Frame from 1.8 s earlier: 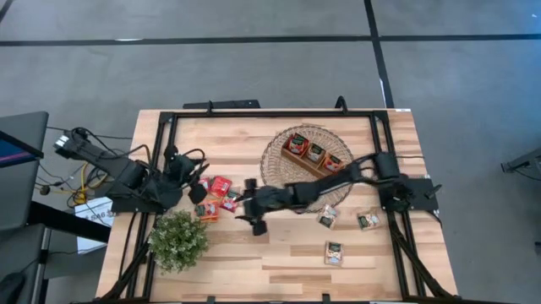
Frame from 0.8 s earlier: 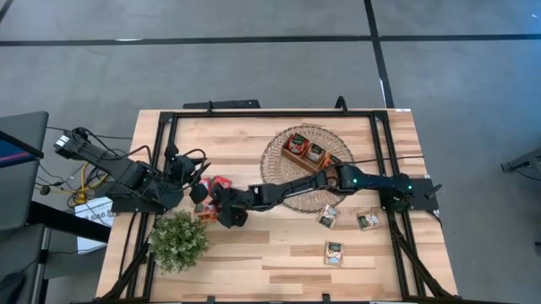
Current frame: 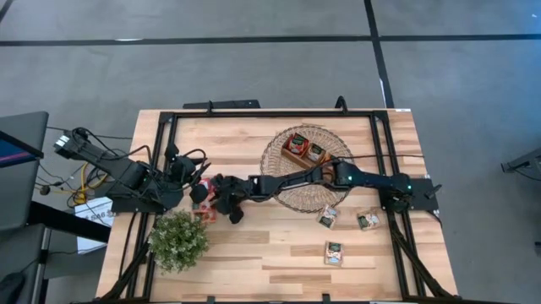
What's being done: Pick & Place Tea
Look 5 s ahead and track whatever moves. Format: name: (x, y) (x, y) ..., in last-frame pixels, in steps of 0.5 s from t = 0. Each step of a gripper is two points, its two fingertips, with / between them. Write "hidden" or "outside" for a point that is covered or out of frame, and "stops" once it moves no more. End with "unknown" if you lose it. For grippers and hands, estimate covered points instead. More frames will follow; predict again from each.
orange tea bag: (207, 215) (211, 225) (245, 231) (276, 242) (282, 246) (284, 246) (285, 247) (292, 235) (298, 190) stops
orange tea bag: (204, 212) (207, 214) (241, 220) (273, 224) (277, 223) stops
orange tea bag: (202, 208) (205, 209) (238, 212) (257, 215) stops
red tea bag: hidden hidden (244, 193) (256, 194) stops
robot's left gripper: (208, 159)/(211, 163) (208, 159)/(211, 163) (208, 159)/(210, 163) (208, 160)/(211, 164) (208, 160)/(211, 164) (208, 160)/(211, 164) (208, 160)/(211, 164) (221, 163)/(223, 167) (272, 190)/(273, 197) (288, 185)/(291, 195) (290, 185)/(291, 189)
robot's right gripper: (212, 212)/(210, 208) (217, 216)/(216, 214) (254, 218)/(254, 218) (288, 230)/(287, 229) (289, 239)/(289, 230) (292, 247)/(294, 234) (293, 241)/(294, 234) (298, 228)/(298, 227) (305, 190)/(305, 189) stops

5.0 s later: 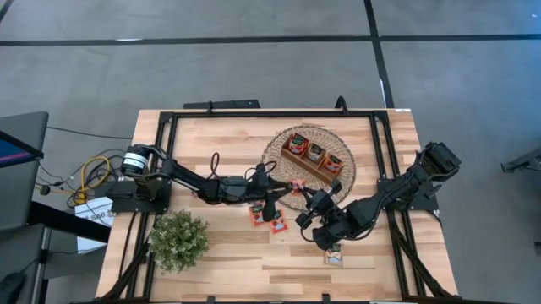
orange tea bag: (298, 186) (295, 187) (292, 200) (290, 201) (288, 201) (286, 201) hidden hidden (335, 163) stops
robot's left gripper: (290, 185)/(291, 189) (289, 189)/(289, 189) (287, 197)/(287, 197) (287, 201)/(287, 201) (286, 199)/(286, 199) (286, 200)/(286, 200) (286, 201)/(286, 201) (276, 183)/(277, 191) stops
robot's right gripper: (301, 189)/(302, 188) (301, 208)/(305, 202) (299, 208)/(302, 196) (292, 206)/(293, 200) (296, 204)/(297, 201) (285, 206)/(287, 194) (287, 200)/(287, 200) (318, 181)/(318, 181) (341, 163)/(341, 163) (341, 159)/(341, 159) (339, 159)/(340, 159)

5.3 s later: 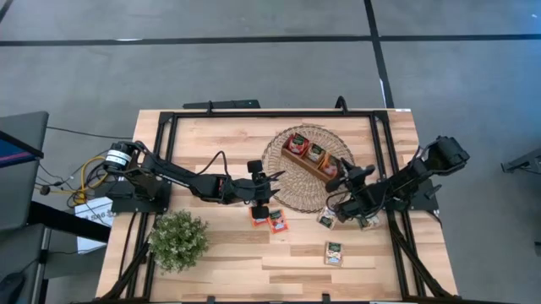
robot's left gripper: (278, 181)/(280, 189) (278, 181)/(279, 189) (276, 182)/(276, 191) (270, 206)/(268, 214) (263, 210)/(262, 218) (263, 212)/(263, 220) (262, 206)/(262, 214) (269, 211)/(269, 219) (276, 211)/(276, 220) (277, 214)/(277, 215) (277, 215)/(277, 215)
robot's right gripper: (336, 160)/(340, 158) (325, 163)/(334, 157) (317, 195)/(320, 187) (310, 224)/(312, 215) (285, 224)/(286, 215) (275, 220)/(275, 209) (281, 213)/(281, 213) (285, 209)/(285, 209) (284, 210)/(284, 210) (283, 211)/(283, 210) (282, 218)/(282, 207)

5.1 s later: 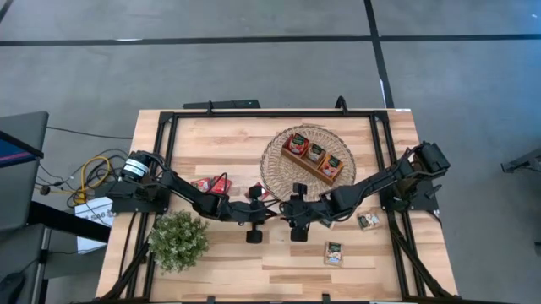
orange tea bag: (273, 215) (273, 215) (289, 206) (326, 172) (331, 168) stops
robot's left gripper: (277, 215)/(277, 215) (277, 215)/(277, 215) (272, 207)/(272, 211) (270, 203)/(271, 209) (271, 203)/(271, 209) (270, 203)/(271, 209) (270, 203)/(271, 209) (270, 203)/(271, 209) (270, 203)/(271, 209) (270, 205)/(271, 211) (271, 208)/(272, 214)
robot's right gripper: (281, 218)/(282, 208) (280, 219)/(280, 217) (291, 204)/(291, 204) (328, 169)/(328, 169) (331, 166)/(331, 166) (330, 167)/(336, 161) (311, 189)/(315, 179) (304, 225)/(304, 215) (334, 231)/(338, 221) (336, 220)/(340, 212) (322, 221)/(324, 215)

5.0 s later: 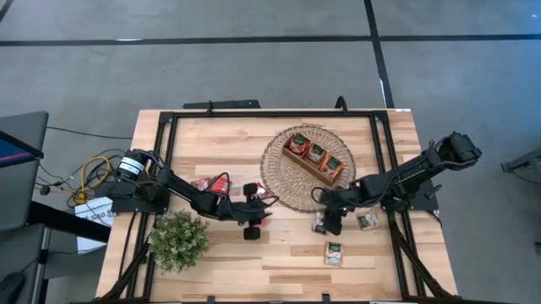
beige tea bag: (321, 223) (322, 223) (321, 223) (319, 218) (314, 212) (307, 204) (293, 211) (286, 218) (280, 225) (276, 226) (271, 224)
robot's left gripper: (271, 208)/(272, 214) (272, 210)/(273, 216) (273, 210)/(273, 216) (272, 210)/(273, 216) (273, 209)/(273, 216) (274, 209)/(274, 216) (274, 205)/(275, 213) (280, 208)/(280, 217) (279, 217)/(279, 217) (269, 234)/(269, 234) (270, 226)/(270, 226)
robot's right gripper: (322, 221)/(324, 215) (321, 228)/(321, 223) (328, 239)/(324, 229) (326, 229)/(322, 224) (319, 221)/(318, 218) (309, 209)/(308, 208) (296, 214)/(296, 214) (288, 223)/(288, 223) (287, 224)/(287, 224) (287, 227)/(283, 226) (278, 223)/(272, 227)

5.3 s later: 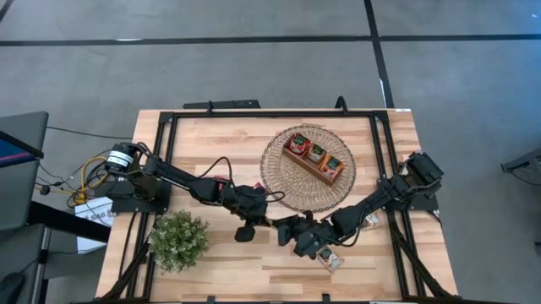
beige tea bag: (269, 223) (276, 217) (279, 210) (281, 204) (290, 200) (298, 200) (298, 197) (297, 192) (298, 191) (305, 178) (313, 162)
robot's left gripper: (270, 226)/(270, 226) (268, 188)/(268, 199) (279, 196)/(279, 207) (282, 198)/(282, 199) (286, 196)/(286, 196) (292, 199)/(292, 199) (289, 192)/(289, 194) (293, 183)/(292, 193) (295, 187)/(295, 188) (300, 180)/(300, 180) (314, 158)/(314, 158)
robot's right gripper: (275, 222)/(273, 224) (281, 214)/(280, 214) (288, 203)/(288, 203) (286, 202)/(286, 202) (310, 202)/(312, 192) (298, 207)/(301, 198) (300, 198)/(300, 198) (299, 194)/(299, 194) (299, 194)/(299, 194) (318, 193)/(321, 185) (341, 205)/(344, 196)

